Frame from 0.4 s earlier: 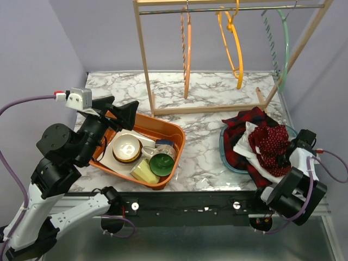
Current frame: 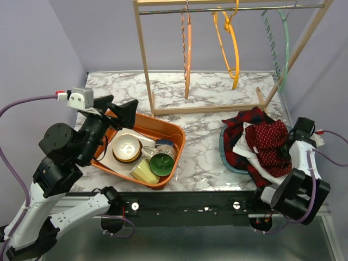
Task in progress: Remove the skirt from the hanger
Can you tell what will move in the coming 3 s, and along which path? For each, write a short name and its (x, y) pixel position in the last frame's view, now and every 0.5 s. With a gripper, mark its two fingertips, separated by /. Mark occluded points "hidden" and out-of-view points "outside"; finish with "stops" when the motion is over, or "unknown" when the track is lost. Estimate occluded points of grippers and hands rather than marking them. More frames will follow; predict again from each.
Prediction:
white cloth: (260, 154) (261, 156) (262, 157) (265, 157) (268, 158) stops
robot's left gripper: (114, 95)/(138, 99) (112, 96)/(136, 100) (115, 97)/(139, 101) (114, 97)/(137, 101) (115, 101)/(137, 104) (125, 112)/(144, 119) (122, 116)/(140, 125)
robot's right gripper: (283, 152)/(284, 152) (294, 132)/(295, 134) (259, 139)/(260, 141) (265, 138)/(268, 143) (268, 116)/(284, 129) (247, 129)/(261, 129) (252, 134)/(266, 130)

